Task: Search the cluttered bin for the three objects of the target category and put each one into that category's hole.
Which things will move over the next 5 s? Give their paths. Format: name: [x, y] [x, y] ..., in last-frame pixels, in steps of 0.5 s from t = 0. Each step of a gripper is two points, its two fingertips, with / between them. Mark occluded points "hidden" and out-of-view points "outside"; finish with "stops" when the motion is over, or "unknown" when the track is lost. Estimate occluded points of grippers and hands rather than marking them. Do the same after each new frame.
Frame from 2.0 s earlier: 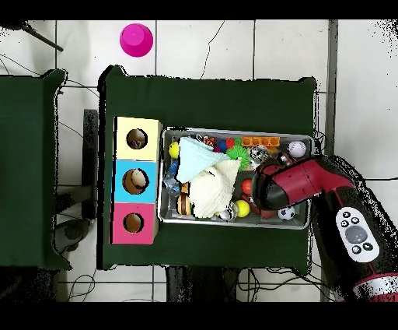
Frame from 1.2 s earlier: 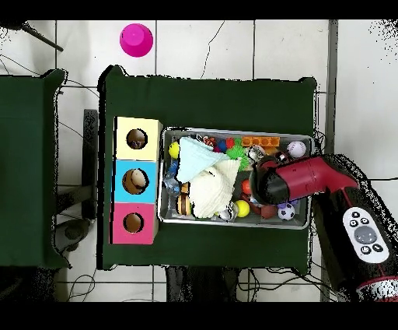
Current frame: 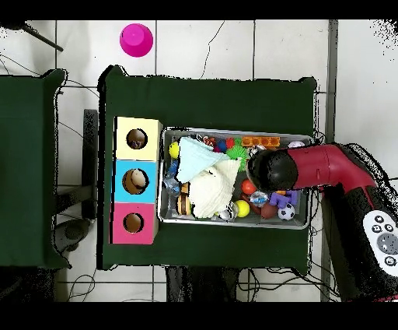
colorful patterned wrapper: hidden hidden hidden hidden hidden hidden hidden hidden hidden [275, 199] [258, 193]
gripper: [260, 162]/[273, 158] [264, 162]/[276, 158] [265, 158]/[276, 153] [267, 159]/[278, 154] [272, 161]/[282, 155] [266, 164]/[277, 159] [266, 164]/[269, 163] [266, 167]/[266, 167] [268, 179]/[268, 179] [272, 189]/[272, 189] [252, 179]/[252, 179]

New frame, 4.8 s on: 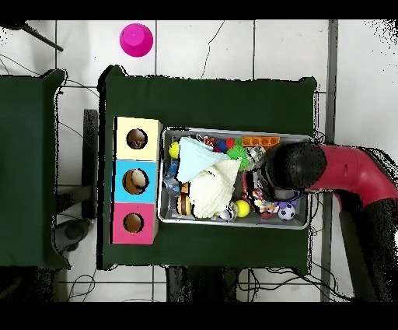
colorful patterned wrapper: [266, 199] [239, 179] [207, 157] [177, 142] [151, 139] [136, 139] [135, 133] [141, 121] [141, 121] [134, 125] [131, 133]
gripper: [262, 184]/[262, 184] [237, 164]/[237, 164] [206, 146]/[206, 146] [175, 135]/[175, 135] [153, 133]/[153, 133] [138, 137]/[138, 137] [138, 130]/[138, 130] [144, 116]/[144, 116] [145, 115]/[145, 115] [138, 119]/[138, 119] [133, 127]/[133, 127]

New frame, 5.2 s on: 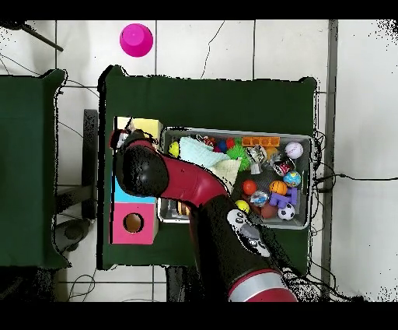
colorful patterned wrapper: [131, 135] [136, 139] [136, 139] [129, 133] [130, 123] [137, 114] [140, 112] [127, 114] [108, 118] [112, 115] [125, 111]
gripper: [133, 131]/[133, 131] [138, 134]/[138, 134] [139, 132]/[139, 132] [131, 128]/[131, 128] [132, 116]/[132, 116] [141, 108]/[141, 108] [144, 107]/[144, 107] [130, 110]/[130, 110] [108, 114]/[108, 114] [117, 109]/[117, 109] [134, 107]/[134, 107]

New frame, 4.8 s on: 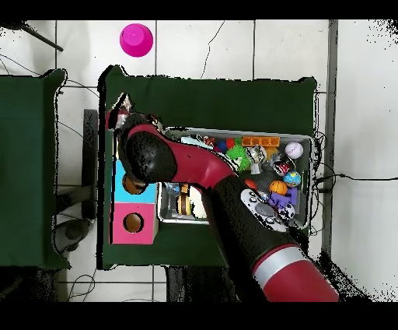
colorful patterned wrapper: [123, 111] [129, 111] [120, 118] [127, 121] [142, 123] [139, 127] [132, 133] [132, 136] [135, 136] [130, 137] [129, 136]
gripper: [127, 107]/[127, 107] [132, 107]/[132, 107] [120, 112]/[120, 112] [127, 116]/[127, 116] [149, 116]/[149, 116] [143, 121]/[143, 121] [134, 127]/[134, 127] [134, 132]/[134, 132] [142, 134]/[142, 134] [132, 134]/[144, 135] [131, 135]/[144, 136]

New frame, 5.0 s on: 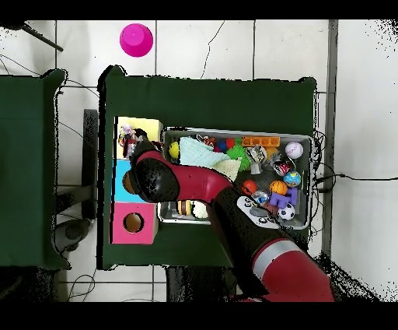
colorful patterned wrapper: [129, 136] [129, 136] [132, 133] [136, 131] [136, 131] [136, 131] [136, 131] hidden hidden hidden hidden
gripper: [131, 135]/[144, 136] [131, 135]/[144, 136] [133, 134]/[146, 135] [134, 134]/[148, 134] [136, 135]/[149, 135] [130, 148]/[144, 148] [124, 142]/[140, 142] [129, 113]/[146, 114] [143, 96]/[143, 96] [145, 98]/[145, 98] [149, 93]/[149, 93]

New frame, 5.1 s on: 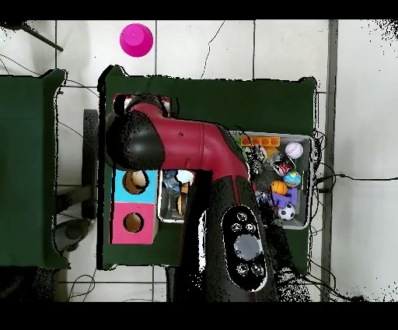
gripper: [149, 93]/[149, 93] [152, 96]/[152, 96] [155, 99]/[155, 99] [157, 101]/[157, 101] [156, 106]/[156, 106] [155, 110]/[155, 110] [150, 107]/[150, 107] [139, 107]/[139, 107] [138, 109]/[138, 109] [142, 113]/[142, 113] [145, 116]/[145, 116]

